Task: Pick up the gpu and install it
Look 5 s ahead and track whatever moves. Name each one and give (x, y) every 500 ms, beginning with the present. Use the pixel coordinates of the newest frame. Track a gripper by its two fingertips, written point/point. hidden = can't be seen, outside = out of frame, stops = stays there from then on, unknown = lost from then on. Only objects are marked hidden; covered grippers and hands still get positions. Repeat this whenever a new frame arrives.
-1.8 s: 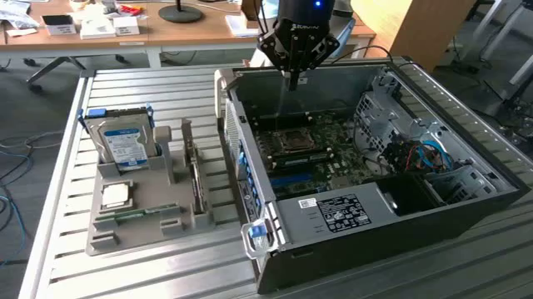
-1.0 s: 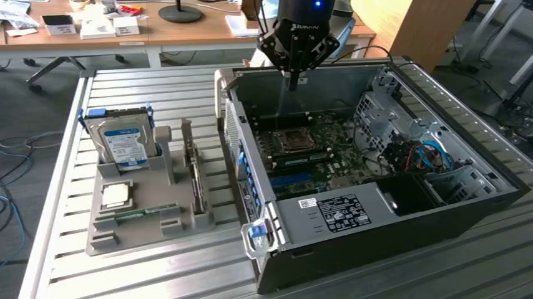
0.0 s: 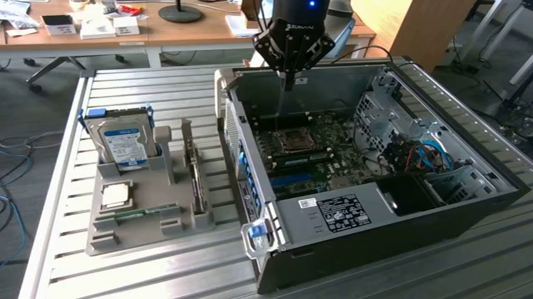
gripper: (285, 87)/(285, 87) (283, 88)/(283, 88) (281, 88)/(281, 88) (278, 88)/(278, 88) (274, 88)/(273, 88) (268, 89)/(267, 89) (263, 89)/(262, 89) (260, 90)/(259, 90) stops

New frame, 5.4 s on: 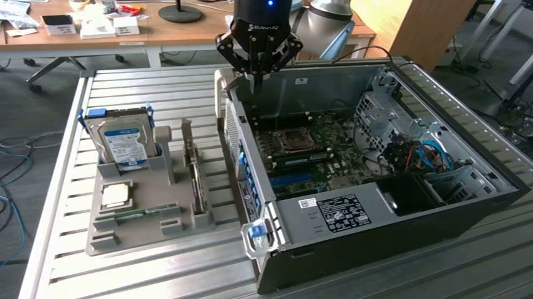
gripper: (255, 90)/(255, 90) (251, 91)/(251, 91) (250, 91)/(250, 91) (250, 91)/(250, 91) (249, 91)/(249, 91) (244, 91)/(244, 91) (236, 92)/(236, 92) (229, 92)/(229, 92) (223, 93)/(223, 93) (219, 93)/(218, 93) (213, 94)/(213, 94)

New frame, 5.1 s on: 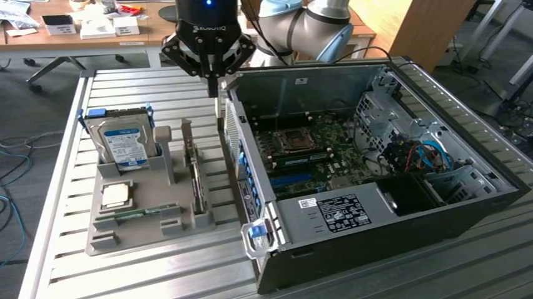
gripper: (212, 94)/(212, 94) (206, 95)/(206, 95) (198, 95)/(198, 95) (192, 96)/(191, 96) (187, 97)/(186, 97) (186, 97)/(185, 97) (186, 98)/(185, 98) (185, 101)/(185, 101) (184, 103)/(184, 103) stops

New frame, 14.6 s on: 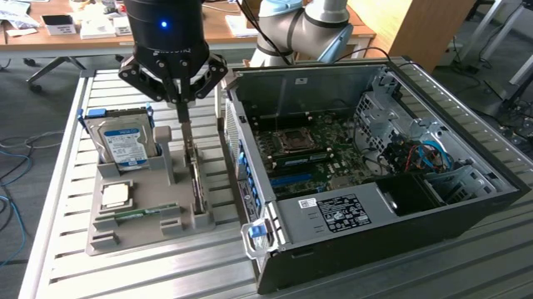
gripper: (184, 119)/(184, 119) (183, 120)/(182, 120) (181, 120)/(180, 120) (181, 120)/(180, 120) (181, 120)/(180, 120) (181, 120)/(180, 120) (181, 120)/(180, 120) (187, 120)/(173, 121) (190, 119)/(171, 121) stops

